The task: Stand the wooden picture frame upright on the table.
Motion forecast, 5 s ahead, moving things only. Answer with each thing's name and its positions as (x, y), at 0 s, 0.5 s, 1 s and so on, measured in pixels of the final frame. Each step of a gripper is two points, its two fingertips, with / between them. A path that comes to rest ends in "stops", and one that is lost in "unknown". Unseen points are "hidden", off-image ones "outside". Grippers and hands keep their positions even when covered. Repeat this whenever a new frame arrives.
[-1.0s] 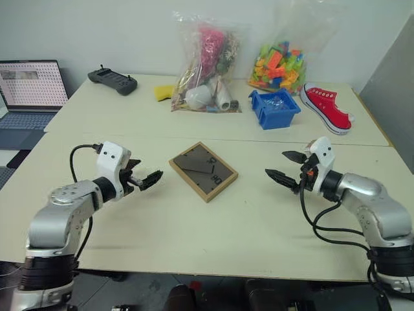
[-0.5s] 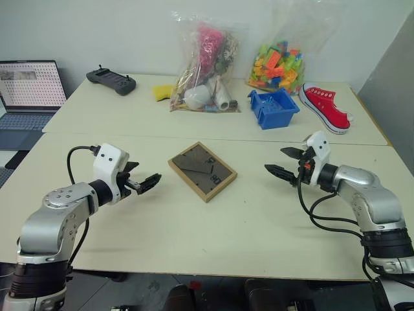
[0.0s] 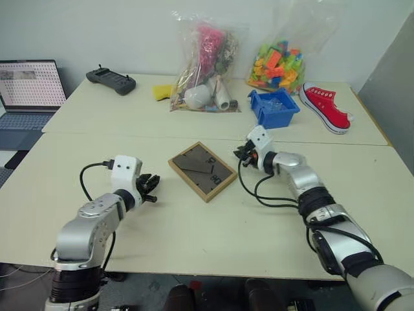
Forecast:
wooden picture frame: (203, 172) (203, 173) (219, 192) (221, 198) (221, 198) (218, 194) (215, 190) (216, 176) (218, 177) (219, 180) (223, 186)
left gripper: (160, 177)/(151, 175) (180, 178)/(178, 178) (194, 188)/(193, 187) (191, 205)/(188, 201) (205, 222)/(202, 224) (212, 213)/(209, 216) (216, 209)/(213, 211) (220, 197)/(217, 200) (219, 198)/(216, 201) (218, 200)/(214, 202) (224, 206)/(218, 206)
right gripper: (234, 152)/(237, 148) (219, 158)/(221, 156) (239, 187)/(241, 185) (254, 184)/(256, 182) (242, 191)/(243, 189) (238, 180)/(240, 177) (234, 165)/(236, 161) (224, 154)/(229, 145) (223, 176)/(231, 159) (242, 175)/(248, 163) (251, 146)/(253, 173)

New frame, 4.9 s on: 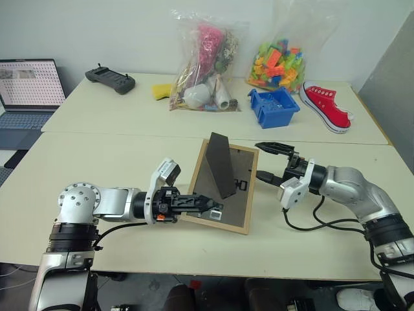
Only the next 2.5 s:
wooden picture frame: (223, 185) (226, 187) (227, 187) (224, 172) (201, 139) (206, 147)
left gripper: (223, 206)/(217, 206) (228, 207)/(221, 207) (218, 195)/(213, 200) (182, 187)/(179, 190) (179, 187)/(157, 175) (176, 181)/(156, 168)
right gripper: (255, 144)/(254, 173) (237, 152)/(249, 174) (237, 159)/(245, 171) (239, 152)/(243, 168) (205, 160)/(211, 154) (218, 183)/(226, 166)

